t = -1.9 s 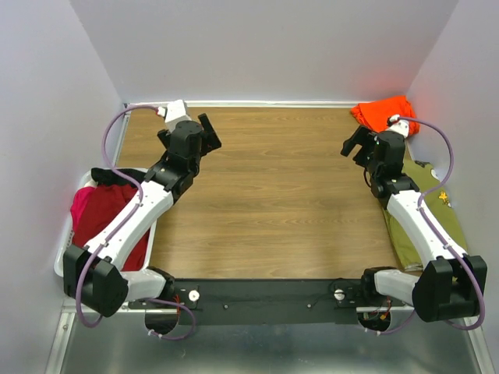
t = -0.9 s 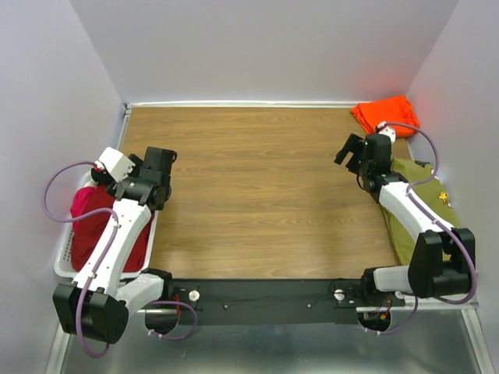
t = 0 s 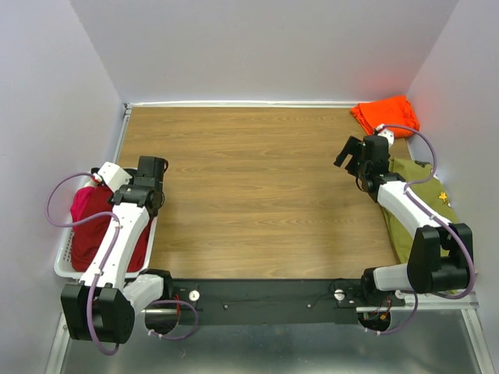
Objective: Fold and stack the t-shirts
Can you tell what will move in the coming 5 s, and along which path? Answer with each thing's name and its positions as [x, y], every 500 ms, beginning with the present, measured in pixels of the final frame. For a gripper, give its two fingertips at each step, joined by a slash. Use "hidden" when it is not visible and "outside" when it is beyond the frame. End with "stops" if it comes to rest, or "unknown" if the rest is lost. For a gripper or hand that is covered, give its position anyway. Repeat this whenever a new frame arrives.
dark red t-shirt: [110, 228] [111, 227] [112, 214] [128, 179] [200, 146] [253, 165] [251, 164] [243, 162] [240, 162] [251, 165] [276, 173]
robot's left gripper: [131, 209]/[140, 196] [136, 202]/[136, 202] [113, 174]/[113, 174] [109, 99]/[109, 99] [235, 63]/[235, 63] [277, 138]/[277, 138] [272, 106]/[272, 106] [253, 98]/[253, 98] [237, 98]/[237, 98] [214, 100]/[232, 99] [221, 150]/[233, 149]
robot's right gripper: [340, 158]/[360, 168] [343, 157]/[364, 168] [343, 157]/[364, 168] [346, 151]/[367, 162] [351, 144]/[372, 156] [352, 146]/[373, 158] [313, 168]/[334, 174] [287, 178]/[301, 180] [278, 174]/[278, 174] [308, 155]/[308, 155] [342, 168]/[342, 168]

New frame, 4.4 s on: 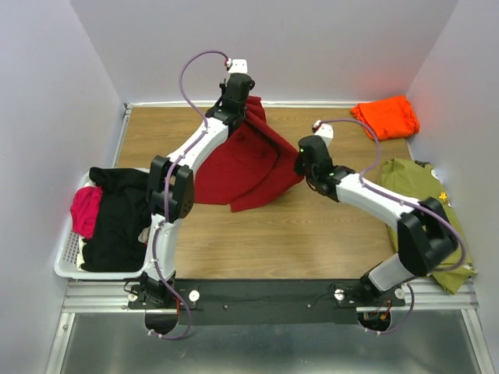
dark red t-shirt: [243, 163] [271, 171] [277, 173] [279, 173] [280, 174] [282, 175] [283, 171] stops
robot's left gripper: [229, 98]/[231, 98] [209, 128]/[224, 126] [238, 199]/[253, 199] [247, 216]/[262, 218] [255, 216]/[255, 216] [231, 187]/[231, 187] [188, 164]/[188, 164] [189, 168]/[189, 168] [189, 171]/[189, 171] stops
robot's right gripper: [299, 160]/[299, 160] [331, 164]/[331, 164] [342, 172]/[342, 172] [339, 176]/[339, 176] [339, 176]/[339, 176] [341, 176]/[341, 176] [347, 158]/[347, 158] [332, 135]/[354, 141] [345, 173]/[354, 176] [344, 189]/[352, 192] [342, 190]/[342, 190]

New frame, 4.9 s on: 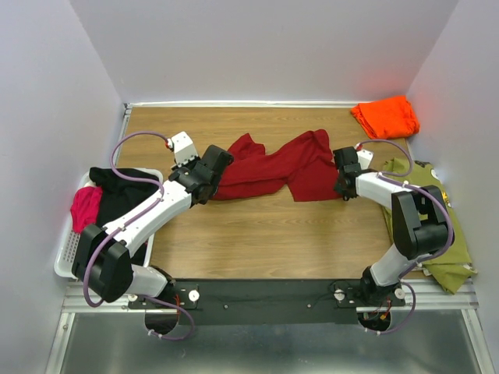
dark red t-shirt: [281, 170] [281, 168] [281, 165] [281, 150] [281, 146] [285, 152] [274, 144] [283, 106] [285, 131] [275, 188] [269, 192]
robot's left gripper: [188, 173]/[188, 173] [187, 172]/[187, 172] [186, 152]/[186, 152] [166, 92]/[166, 92] [153, 97]/[153, 97] [145, 79]/[145, 79] [186, 49]/[186, 49] [133, 36]/[133, 36] [77, 49]/[77, 49] [183, 70]/[183, 70] [200, 128]/[200, 128]
robot's right gripper: [343, 190]/[345, 191] [343, 189]/[343, 189] [365, 153]/[365, 153] [409, 99]/[409, 99] [440, 82]/[440, 82] [447, 68]/[447, 68] [392, 51]/[392, 51] [451, 37]/[451, 37] outside [412, 59]/[412, 59] [338, 120]/[338, 120]

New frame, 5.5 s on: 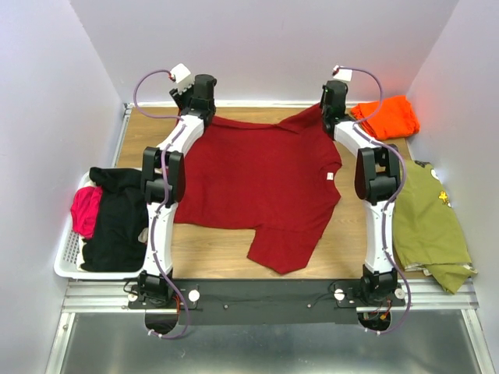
dark red t-shirt: [261, 182] [261, 182] [261, 182] [265, 177] [268, 173] [272, 169] [272, 169] [272, 169] [272, 170] stops
robot's left gripper: [176, 102]/[185, 96] [170, 105]/[188, 92] [193, 139]/[213, 132] [192, 171]/[212, 163] [193, 175]/[214, 167] [195, 172]/[216, 164] [196, 179]/[217, 172] [204, 195]/[225, 188] [202, 199]/[222, 189] [187, 194]/[207, 183] [186, 198]/[206, 186]
robot's right gripper: [329, 96]/[331, 97] [325, 97]/[345, 101] [303, 155]/[323, 157] [305, 191]/[324, 194] [311, 182]/[330, 187] [328, 160]/[346, 166] [333, 159]/[353, 164] [331, 176]/[351, 182] [329, 193]/[348, 200] [328, 201]/[345, 209] [330, 205]/[347, 214]

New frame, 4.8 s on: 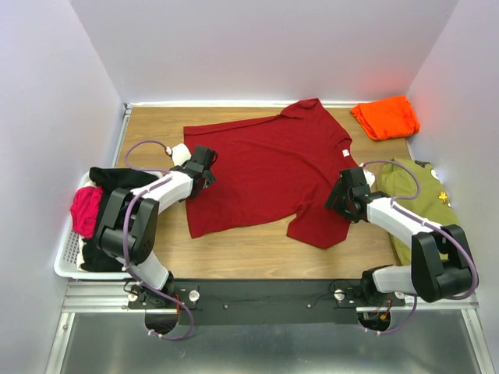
robot's left gripper: [184, 193]/[204, 182] [187, 215]/[207, 204] [187, 233]/[203, 221] [195, 236]/[209, 226] [196, 238]/[209, 228] [193, 234]/[205, 222] [189, 232]/[200, 221] [188, 234]/[200, 225] [197, 226]/[197, 226] [192, 202]/[192, 202] [179, 192]/[179, 192]
robot's right gripper: [328, 206]/[345, 214] [331, 190]/[348, 199] [330, 193]/[348, 200] [331, 195]/[348, 203] [330, 198]/[348, 205] [330, 199]/[348, 206] [330, 200]/[348, 207] [330, 200]/[348, 207] [332, 201]/[349, 208] [328, 205]/[345, 211] [317, 217]/[334, 222]

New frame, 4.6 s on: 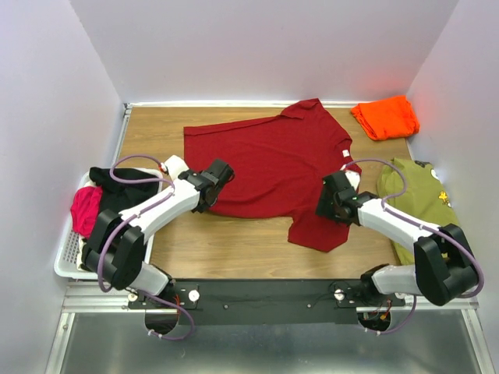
robot's left gripper: [188, 198]/[188, 198] [178, 192]/[178, 192] [179, 190]/[179, 190] stops
robot's right gripper: [321, 211]/[338, 217] [316, 213]/[333, 218] [307, 195]/[324, 198] [322, 201]/[340, 207] [333, 219]/[339, 222] [334, 219]/[334, 219] [311, 195]/[313, 195] [299, 193]/[304, 193] [310, 202]/[317, 203] [307, 206]/[316, 207] [305, 202]/[314, 203]

